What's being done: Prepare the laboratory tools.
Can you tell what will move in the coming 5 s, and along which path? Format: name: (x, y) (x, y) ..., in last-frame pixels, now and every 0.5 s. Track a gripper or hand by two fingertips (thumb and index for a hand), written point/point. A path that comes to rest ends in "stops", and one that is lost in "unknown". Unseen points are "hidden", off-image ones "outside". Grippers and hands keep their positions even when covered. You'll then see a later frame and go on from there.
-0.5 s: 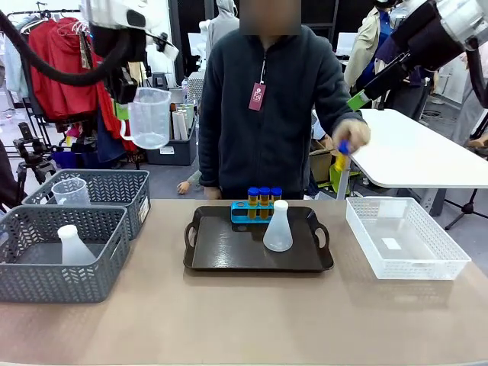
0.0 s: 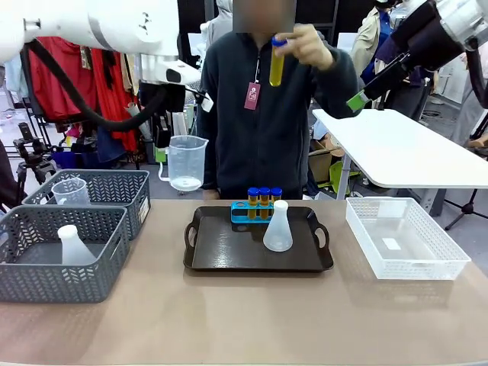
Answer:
clear plastic measuring cup with handle: (185, 163) (194, 170) (203, 176) (212, 185) (220, 199) (228, 213) (233, 223) stops
blue-capped test tube of yellow liquid: (277, 61) hidden hidden hidden hidden hidden hidden (258, 48) (242, 113) (238, 168) (240, 190)
hand on the right: (276, 52)/(276, 36) outside outside outside outside outside outside (254, 34)/(255, 25) (240, 103)/(238, 94) (240, 156)/(235, 150) (243, 173)/(237, 170)
robot's left gripper: (160, 160)/(159, 158) (184, 179)/(184, 177) (186, 179)/(185, 176) (189, 183)/(189, 181) (196, 201)/(196, 199) (208, 215)/(208, 212) (212, 219)/(213, 217) (211, 224)/(214, 214) (210, 219)/(214, 205) stops

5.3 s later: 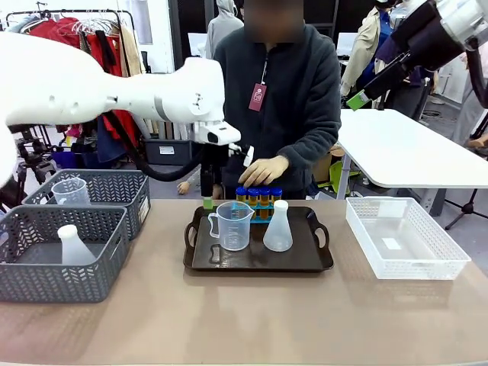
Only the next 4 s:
hand on the left: (222, 200)/(218, 209) (227, 201)/(224, 210) (231, 203)/(227, 212) (229, 203)/(225, 212) (221, 202)/(217, 212) (216, 204)/(212, 213) (214, 205)/(209, 214) (212, 205)/(207, 214) (210, 206)/(205, 215)
hand on the right: (245, 184)/(239, 181) (304, 182)/(310, 193) (318, 202)/(322, 210) (315, 204)/(319, 213) (307, 203)/(311, 212) (302, 204)/(306, 213) (299, 204)/(303, 213) (296, 204)/(300, 213) (294, 204)/(297, 213)
robot's left gripper: (208, 209)/(211, 195) (200, 186)/(203, 172) (190, 158)/(195, 145) (183, 127)/(186, 114) (176, 103)/(177, 89) (166, 95)/(166, 81) stops

